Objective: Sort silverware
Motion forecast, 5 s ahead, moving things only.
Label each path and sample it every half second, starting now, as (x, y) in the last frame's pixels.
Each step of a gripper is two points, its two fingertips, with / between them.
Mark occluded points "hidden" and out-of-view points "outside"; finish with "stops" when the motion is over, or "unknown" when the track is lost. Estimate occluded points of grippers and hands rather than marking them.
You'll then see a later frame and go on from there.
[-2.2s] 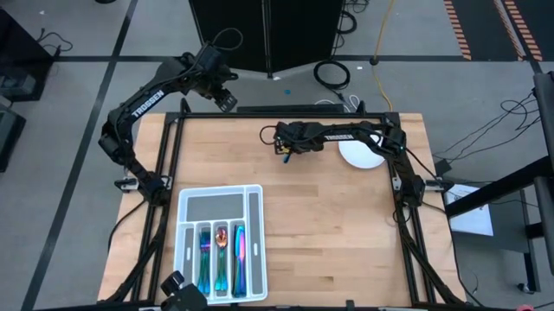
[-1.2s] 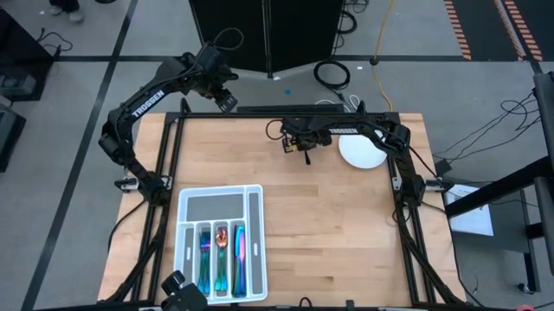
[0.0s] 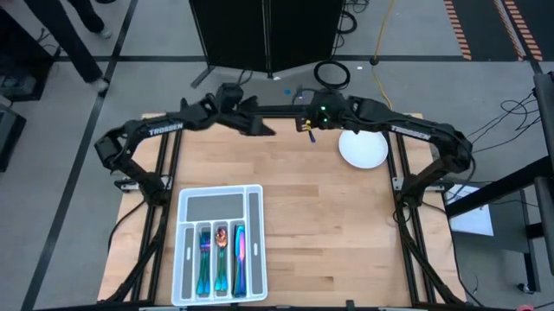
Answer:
iridescent fork: (306, 116) (302, 120) (298, 125) (296, 127) (290, 126) (277, 135) (240, 188) (214, 221) (196, 241) (199, 258) (203, 262)
robot's left gripper: (270, 134)/(274, 134) (286, 123)/(290, 120) (291, 123)/(294, 121) (291, 123)/(295, 122) (294, 120)/(294, 120) (286, 129)/(286, 129) (252, 191)/(252, 191) (209, 221)/(209, 221) (197, 240)/(197, 240) (203, 260)/(203, 260) (205, 262)/(206, 263)
robot's right gripper: (306, 117)/(306, 117) (302, 122)/(302, 122) (298, 129)/(298, 129) (294, 132)/(294, 132) (289, 128)/(290, 128) (302, 126)/(307, 122) (323, 135)/(329, 130) (312, 156)/(316, 152) (298, 171)/(302, 168) (297, 182)/(301, 179) (296, 181)/(301, 179)

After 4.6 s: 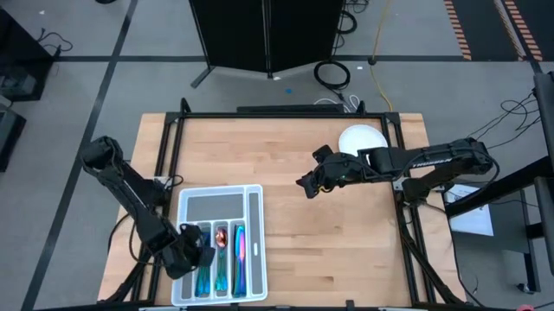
robot's left gripper: (205, 263)/(205, 263) (204, 262)/(206, 263) (200, 258)/(206, 259) (225, 217)/(228, 219) (249, 151)/(251, 156) (208, 114)/(211, 118) (171, 124)/(175, 127) (183, 138)/(186, 141) (204, 148)/(206, 151) (211, 156)/(213, 159) (213, 160)/(214, 165)
robot's right gripper: (297, 182)/(301, 179) (296, 181)/(301, 179) (296, 182)/(301, 179) (293, 180)/(297, 176) (285, 162)/(288, 156) (312, 138)/(315, 132) (338, 140)/(341, 134) (332, 158)/(333, 153) (334, 164)/(335, 162) (335, 168)/(335, 167) (341, 172)/(341, 172)

